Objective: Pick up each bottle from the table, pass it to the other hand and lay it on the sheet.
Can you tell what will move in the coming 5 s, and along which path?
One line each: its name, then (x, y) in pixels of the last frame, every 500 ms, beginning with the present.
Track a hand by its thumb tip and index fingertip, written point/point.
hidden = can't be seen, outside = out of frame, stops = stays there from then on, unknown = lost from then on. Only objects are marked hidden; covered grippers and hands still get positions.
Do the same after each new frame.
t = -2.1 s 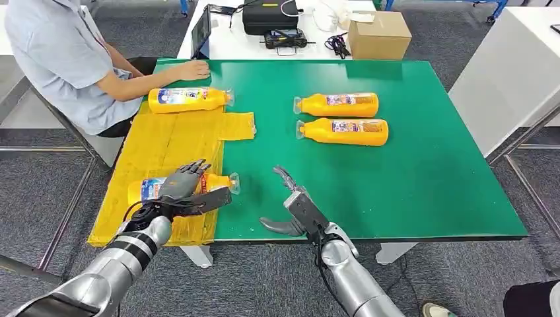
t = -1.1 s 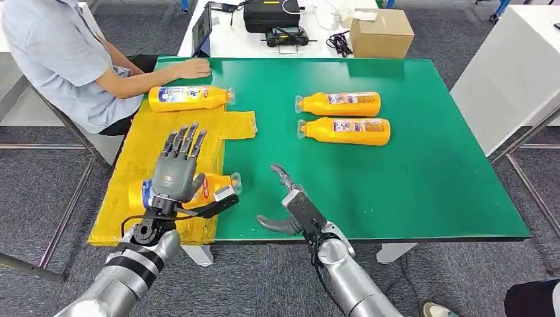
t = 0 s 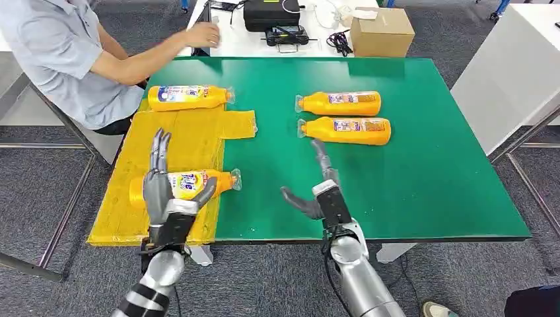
orange detergent bottle: (183, 187) (183, 187) (183, 187) (185, 162) (188, 138) (190, 119) stops
orange detergent bottle: (346, 131) (346, 131) (353, 194) (353, 194) (352, 194) (352, 193) (352, 191) (352, 188) (354, 186) (358, 184) (349, 180)
left robot hand: (214, 179)/(169, 133) (216, 218)/(184, 194) (208, 217)/(165, 196) (217, 217)/(175, 195) (226, 217)/(185, 194) (233, 217)/(194, 193) (236, 219)/(198, 194) (239, 220)/(201, 195) (242, 222)/(204, 195) (242, 219)/(206, 193) (241, 214)/(211, 196)
right robot hand: (283, 188)/(313, 141) (333, 198)/(378, 155) (340, 208)/(387, 164) (347, 208)/(385, 166) (353, 208)/(382, 169) (358, 207)/(379, 170) (355, 203)/(372, 168) (352, 198)/(364, 166) (351, 194)/(359, 166) (356, 196)/(364, 170) (351, 200)/(359, 168)
person's right hand: (213, 27)/(219, 39) (311, 122)/(318, 130) (315, 186)/(323, 198) (266, 137)/(273, 148) (216, 89)/(222, 98) (179, 51)/(184, 59) (189, 55)/(195, 63) (199, 60)/(206, 67) (207, 63)/(215, 70) stops

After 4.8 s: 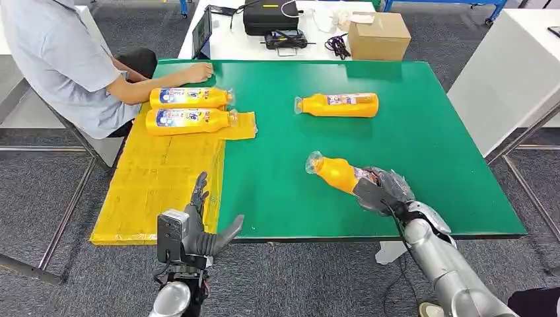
orange detergent bottle: (357, 182) (338, 176) (295, 175) (269, 183) (247, 193) (238, 197) (239, 196) (240, 196) (231, 191) (220, 185) (200, 173)
left robot hand: (242, 215)/(207, 192) (238, 213)/(217, 202) (262, 224)/(240, 202) (263, 220)/(239, 194) (259, 212)/(232, 184) (257, 207)/(229, 181) (257, 207)/(229, 183) (256, 207)/(229, 184) (247, 197)/(216, 175) (238, 191)/(203, 171) (210, 188)/(202, 156)
right robot hand: (357, 198)/(365, 168) (341, 202)/(349, 169) (295, 201)/(308, 167) (273, 209)/(285, 174) (257, 221)/(265, 184) (249, 225)/(257, 188) (249, 225)/(256, 187) (249, 225)/(256, 187) (250, 232)/(257, 183) (259, 231)/(267, 179) (267, 227)/(279, 176)

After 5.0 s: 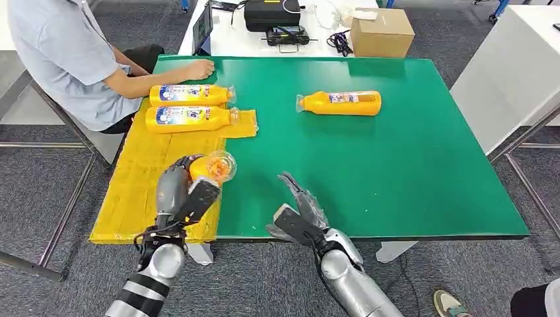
orange detergent bottle: (200, 173) (160, 186) (157, 190) (167, 186) stops
orange detergent bottle: (339, 103) (339, 103) (339, 103) (342, 105) (342, 105) (342, 105) (342, 103) (342, 103) (342, 103) (347, 155) (345, 177)
left robot hand: (210, 188)/(202, 156) (182, 192)/(181, 163) (182, 196)/(182, 169) (192, 187)/(194, 160) (195, 187)/(200, 161) (199, 187)/(206, 161) (219, 180)/(225, 146) (241, 185)/(206, 136) (227, 199)/(197, 185) (235, 206)/(206, 188) (236, 210)/(204, 191)
right robot hand: (267, 227)/(279, 176) (283, 220)/(299, 171) (284, 220)/(302, 171) (282, 220)/(298, 170) (280, 218)/(297, 168) (279, 215)/(296, 166) (283, 218)/(300, 171) (291, 204)/(318, 158) (323, 194)/(365, 158) (333, 202)/(361, 157) (338, 206)/(358, 164)
person's right hand: (207, 61)/(214, 68) (207, 61)/(215, 68) (207, 61)/(215, 68) (211, 63)/(219, 70) (211, 63)/(219, 70) (211, 63)/(219, 70) (210, 61)/(218, 68) (209, 60)/(217, 68) (286, 80)/(297, 88) (309, 145)/(316, 154) (307, 165)/(313, 176)

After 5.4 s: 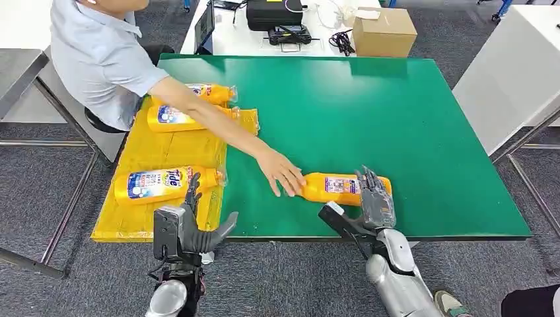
orange detergent bottle: (169, 184) (174, 167) (178, 149) (183, 132) stops
orange detergent bottle: (342, 188) (342, 186) (342, 184) (342, 182) (342, 179) (345, 177) (336, 173) (328, 170) (319, 166) (295, 155) (261, 166)
left robot hand: (236, 213)/(200, 193) (239, 215)/(205, 194) (241, 216)/(209, 194) (244, 218)/(213, 195) (248, 219)/(218, 196) (251, 218)/(221, 194) (247, 213)/(222, 194) (243, 208)/(223, 194) (239, 203)/(223, 194) (241, 206)/(230, 197) (252, 199)/(232, 176)
right robot hand: (341, 208)/(356, 171) (345, 202)/(358, 166) (348, 195)/(360, 160) (352, 188)/(361, 155) (353, 186)/(361, 158) (354, 187)/(360, 164) (346, 189)/(352, 163) (339, 192)/(345, 163) (331, 194)/(338, 163) (306, 186)/(316, 152) (282, 196)/(285, 159)
person's right hand: (300, 171)/(305, 184) (265, 150)/(271, 166) (230, 130)/(237, 148) (194, 109)/(202, 130) (176, 54)/(181, 65) (197, 49)/(201, 57) stops

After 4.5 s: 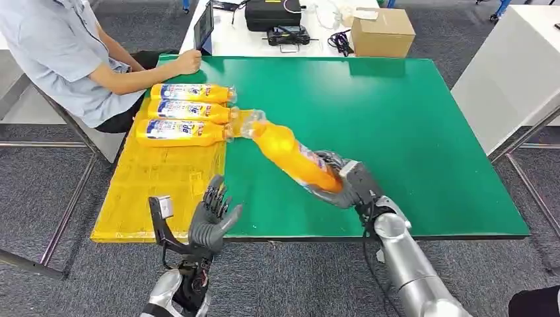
orange detergent bottle: (295, 155) (261, 166) (251, 173) (248, 175) (247, 175) (241, 174) (236, 175) (235, 176) (227, 178) (218, 178) (210, 178)
left robot hand: (241, 206)/(230, 197) (252, 199)/(232, 176) (256, 196)/(228, 172) (254, 193)/(226, 171) (252, 191)/(225, 170) (248, 182)/(221, 165) (246, 177)/(217, 163) (245, 177)/(216, 163) (238, 177)/(208, 162) (228, 177)/(198, 162) (220, 177)/(190, 161)
right robot hand: (306, 186)/(316, 152) (282, 196)/(285, 159) (273, 202)/(275, 164) (271, 205)/(271, 169) (269, 204)/(271, 169) (263, 204)/(267, 169) (258, 206)/(264, 171) (257, 207)/(263, 173) (270, 202)/(284, 164) (296, 198)/(307, 161) (325, 196)/(320, 165)

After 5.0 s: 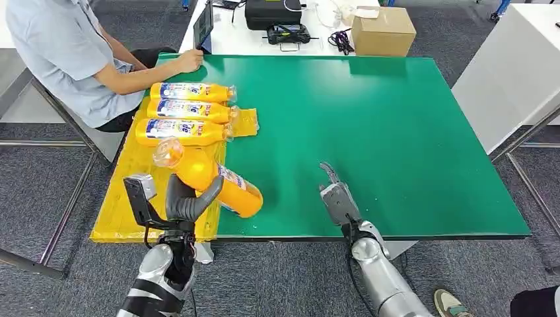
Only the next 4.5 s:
orange detergent bottle: (210, 178) (202, 173) (195, 180) (193, 190) stops
left robot hand: (220, 177)/(190, 161) (213, 187)/(218, 151) (210, 189)/(216, 160) (211, 196)/(217, 172) (214, 191)/(223, 165) (219, 192)/(229, 167) (218, 192)/(227, 167) (215, 193)/(224, 167) (220, 198)/(218, 158) (223, 198)/(201, 148)
right robot hand: (325, 196)/(320, 165) (320, 191)/(317, 160) (320, 187)/(318, 158) (303, 183)/(312, 155) (292, 197)/(310, 155) (292, 199)/(310, 154) (292, 200)/(310, 155) (291, 200)/(310, 155) (300, 189)/(328, 148) (314, 176)/(351, 143)

